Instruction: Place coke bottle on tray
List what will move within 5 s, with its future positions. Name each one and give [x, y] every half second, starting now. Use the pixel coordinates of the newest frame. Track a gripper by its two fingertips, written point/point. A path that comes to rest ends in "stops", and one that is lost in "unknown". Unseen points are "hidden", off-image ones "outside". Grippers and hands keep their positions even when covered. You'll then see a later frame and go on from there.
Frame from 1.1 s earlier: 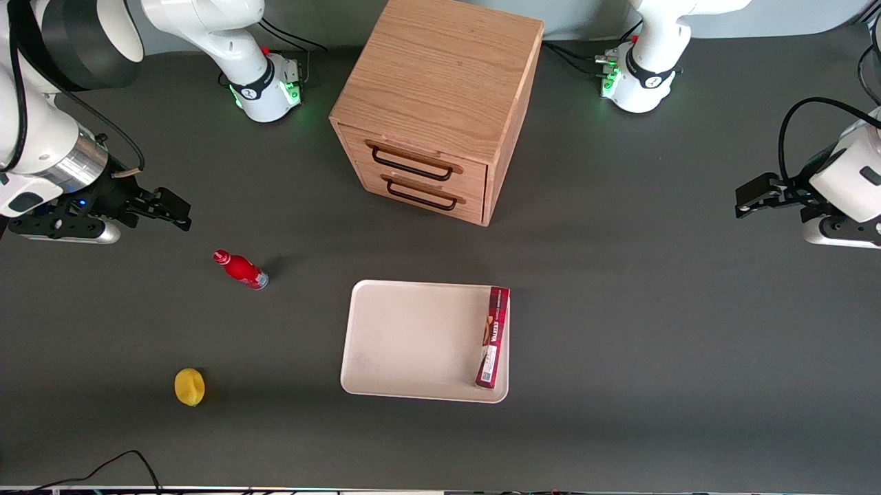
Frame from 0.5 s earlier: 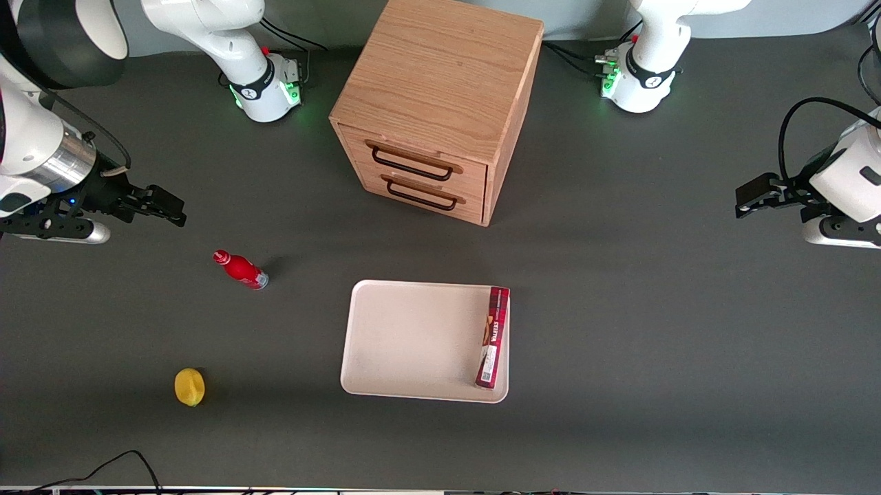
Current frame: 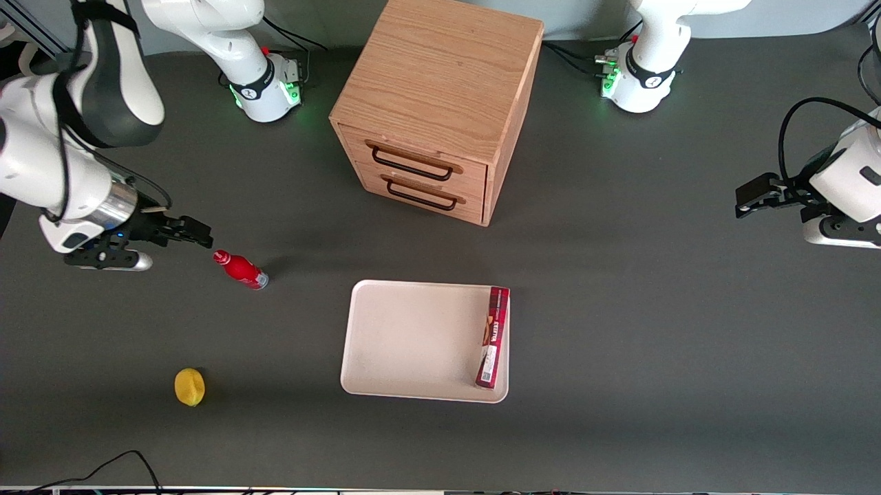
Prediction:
red coke bottle: [242, 271] [242, 271] [242, 271] [242, 271] [242, 271] [222, 265] [175, 237] [212, 258] [292, 308] [341, 345] [356, 355]
gripper: [168, 242]/[209, 243] [203, 248]/[241, 245] [206, 252]/[242, 249] [212, 258]/[241, 256] [220, 259]/[232, 258] [196, 254]/[209, 253] [141, 222]/[156, 222] [171, 241]/[187, 242] [272, 302]/[286, 306] [330, 334]/[343, 339] [339, 343]/[352, 347]

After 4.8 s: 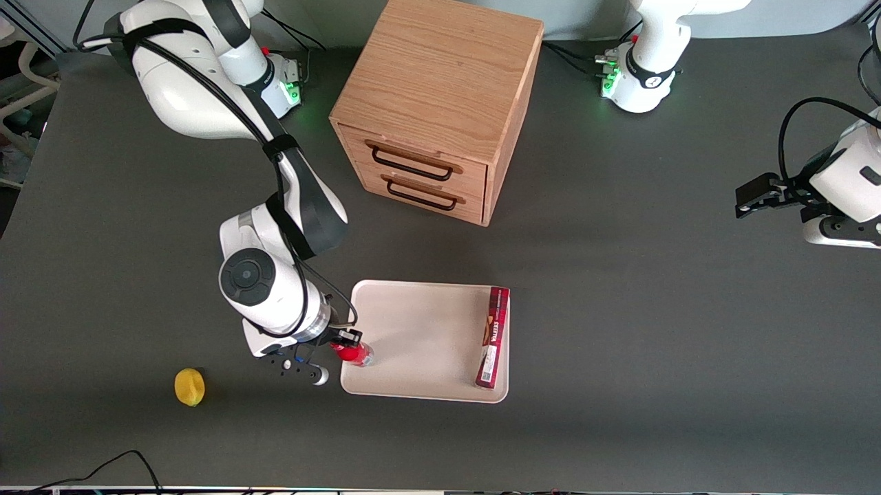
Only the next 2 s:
gripper: [336, 339]/[349, 343] [339, 344]/[354, 348] [317, 339]/[357, 351] [221, 288]/[266, 294] [118, 197]/[166, 198]

